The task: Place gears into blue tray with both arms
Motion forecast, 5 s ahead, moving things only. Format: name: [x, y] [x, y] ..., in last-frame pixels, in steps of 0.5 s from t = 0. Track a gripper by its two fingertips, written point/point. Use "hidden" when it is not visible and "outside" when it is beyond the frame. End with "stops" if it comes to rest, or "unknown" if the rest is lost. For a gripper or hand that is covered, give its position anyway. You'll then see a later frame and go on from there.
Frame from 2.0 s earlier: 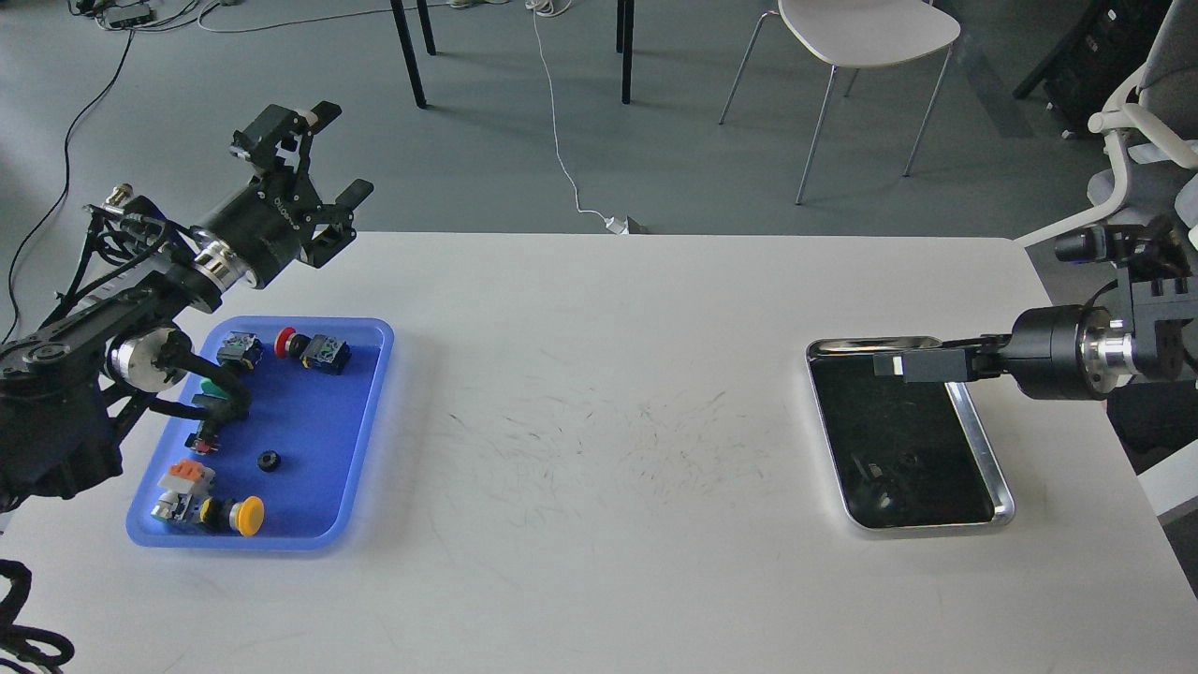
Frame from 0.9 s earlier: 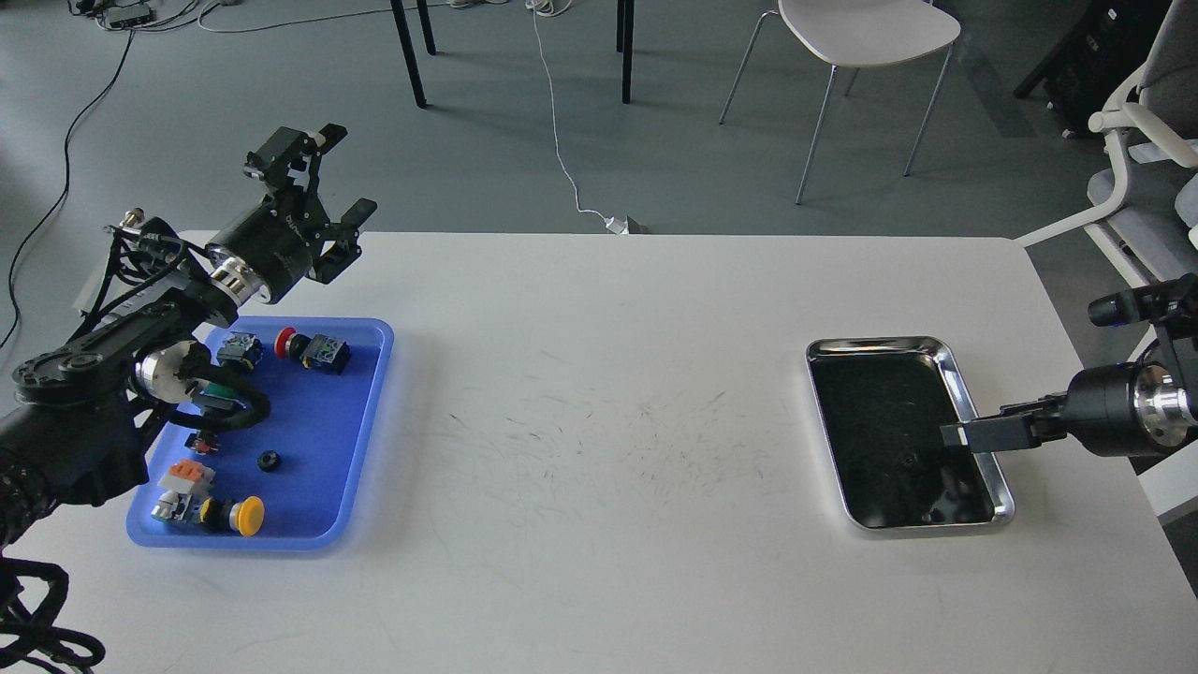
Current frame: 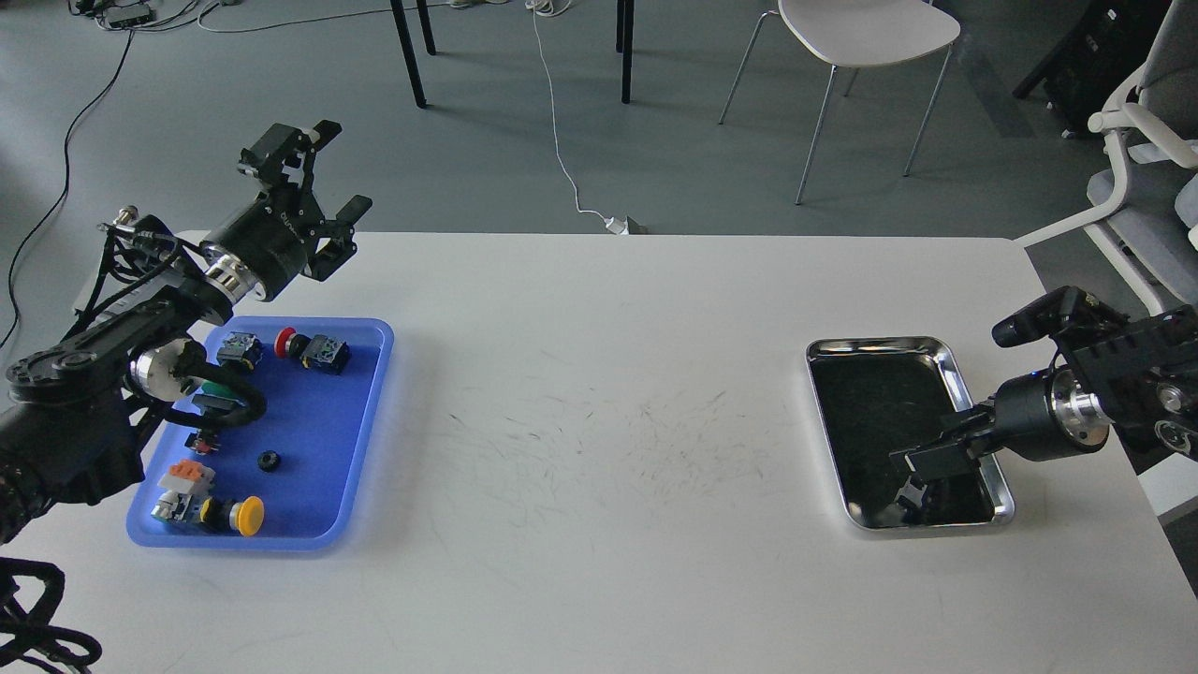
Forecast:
robot's left gripper: [329, 129]/[362, 198] [327, 132]/[360, 201] [317, 130]/[353, 198] [314, 129]/[351, 197] [309, 129]/[346, 198] [307, 130]/[344, 198] [304, 136]/[341, 204] [304, 140]/[340, 208] stops
robot's right gripper: [900, 460]/[948, 427] [895, 457]/[939, 428] [893, 470]/[931, 444] [892, 473]/[924, 450] [888, 467]/[911, 450] [889, 453]/[911, 436] [888, 451]/[910, 432] [895, 472]/[919, 449] [898, 472]/[922, 450] stops

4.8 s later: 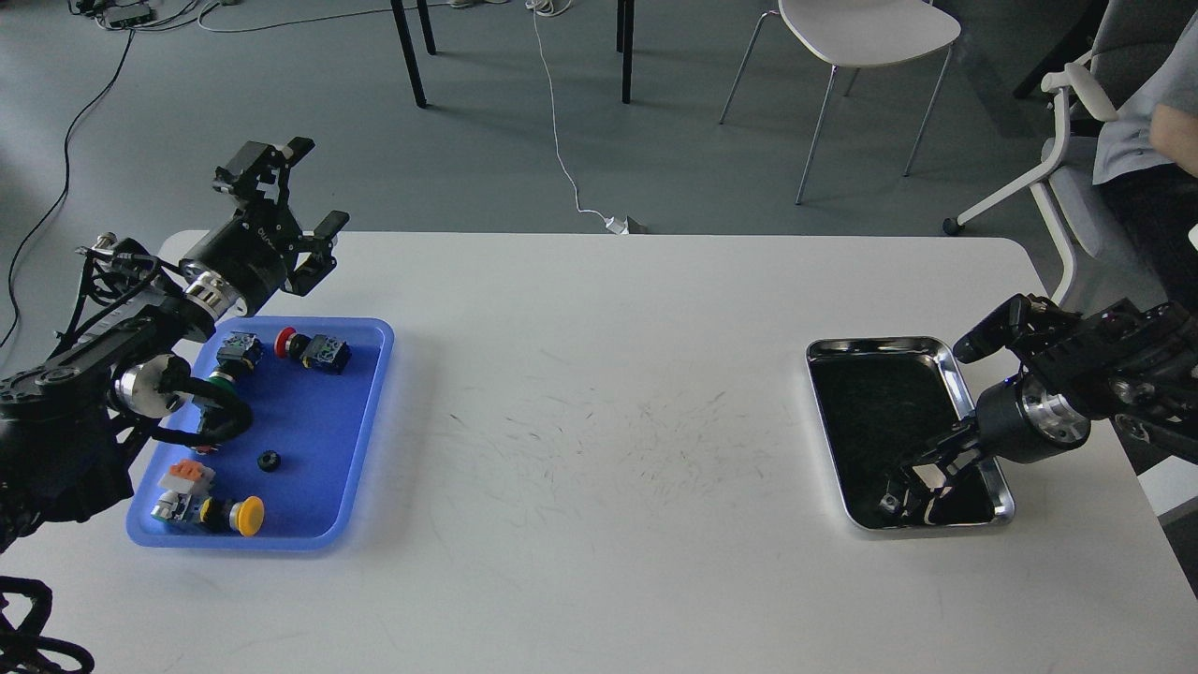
small black gear: [898, 468] [893, 471] [887, 474] [832, 390] [735, 314] [557, 343] [530, 392] [533, 415] [534, 436] [542, 454] [542, 457]
robot's left gripper: [301, 146]/[338, 213] [298, 145]/[335, 212] [297, 145]/[334, 212] [294, 146]/[331, 213] [282, 138]/[320, 205] [238, 120]/[278, 190] [220, 112]/[261, 184] [189, 95]/[234, 170] [158, 83]/[205, 160] [130, 69]/[180, 149] [120, 64]/[170, 145]
robot's right gripper: [910, 473]/[934, 451] [898, 470]/[920, 449] [903, 466]/[909, 461] [894, 413]/[895, 412] [752, 292]/[753, 292] [558, 345]/[559, 345] [528, 397]/[528, 396] [557, 423]/[557, 423] [536, 437]/[537, 437] [542, 465]/[548, 462] [538, 464]/[559, 455]

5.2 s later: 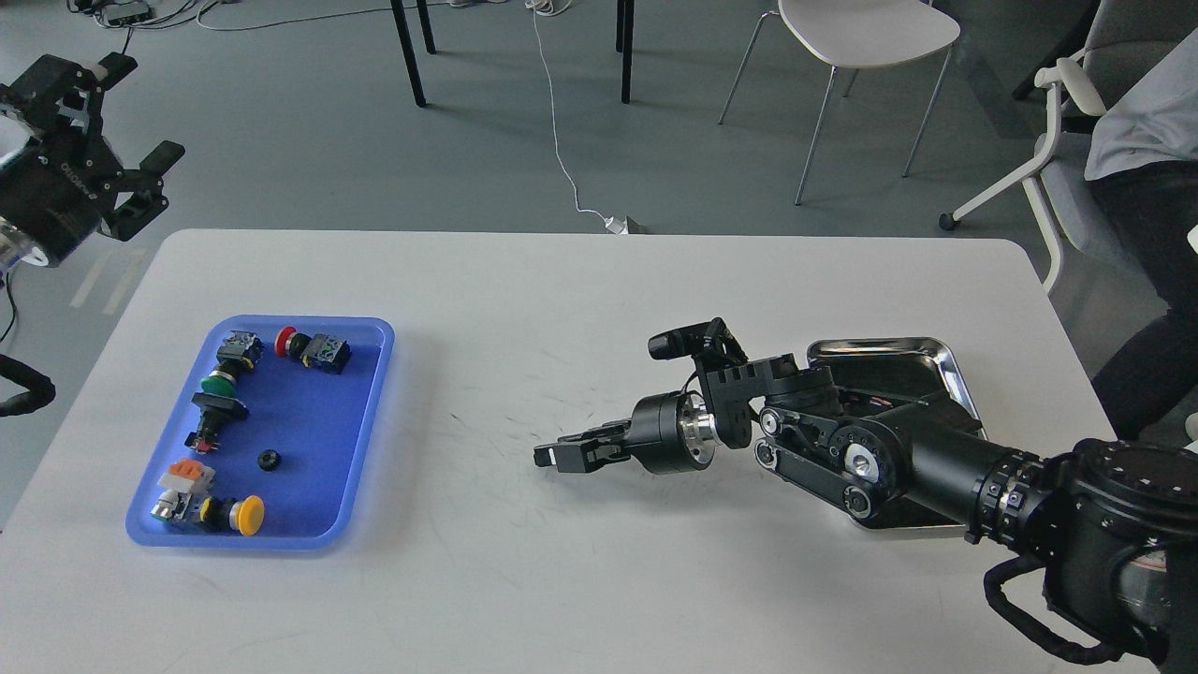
robot's left gripper: [118, 64]/[168, 144] [120, 67]/[168, 148] [161, 94]/[195, 171] [338, 174]/[325, 227] [430, 317]/[390, 320] [430, 361]/[386, 341] [490, 397]/[453, 339] [535, 426]/[510, 351] [599, 443]/[575, 380] [578, 467]/[558, 410] [559, 464]/[545, 418]
robot's right gripper: [537, 460]/[561, 451] [545, 333]/[582, 341] [649, 144]/[663, 194] [869, 124]/[851, 185] [942, 130]/[921, 191] [961, 148]/[937, 209] [973, 145]/[949, 206] [987, 142]/[963, 203] [1009, 137]/[985, 199] [1017, 137]/[993, 199] [1024, 136]/[999, 198]

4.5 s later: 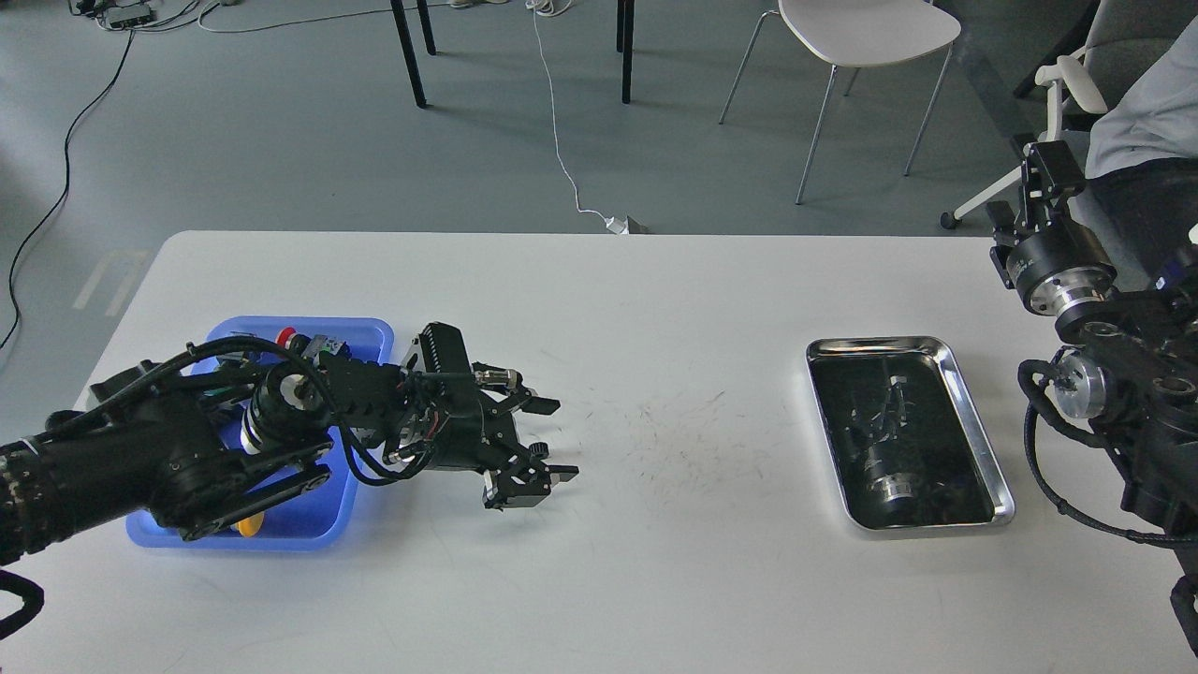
small black gear: [539, 451] [539, 451] [539, 451] [539, 451] [539, 451] [535, 447] [473, 427] [368, 401] [288, 382] [284, 389] [283, 392]
robot's left gripper: [575, 471]/[556, 414] [559, 464]/[545, 418] [548, 465]/[534, 421] [541, 465]/[531, 437] [547, 458]/[542, 443] [542, 458]/[541, 452] [480, 410]/[478, 405] [331, 322]/[328, 317] [290, 387]/[286, 382] [282, 394]/[278, 390] [292, 398]/[277, 383]

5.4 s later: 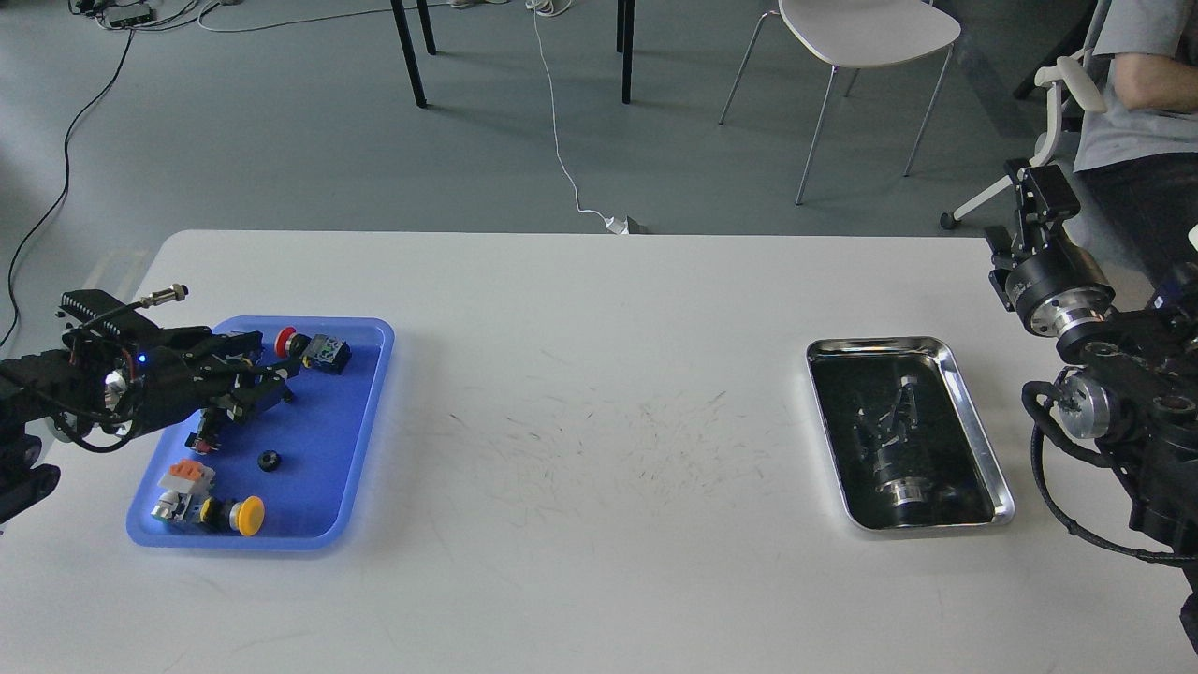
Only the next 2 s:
robot's left gripper: [300, 376]/[254, 346] [221, 197]/[165, 216] [174, 144]/[153, 198] [165, 80]/[209, 157] [184, 93]/[247, 163]
robot's right gripper: [1013, 161]/[991, 222] [1032, 159]/[1011, 222] [1016, 157]/[993, 221] [1017, 177]/[963, 240] [981, 178]/[916, 238]

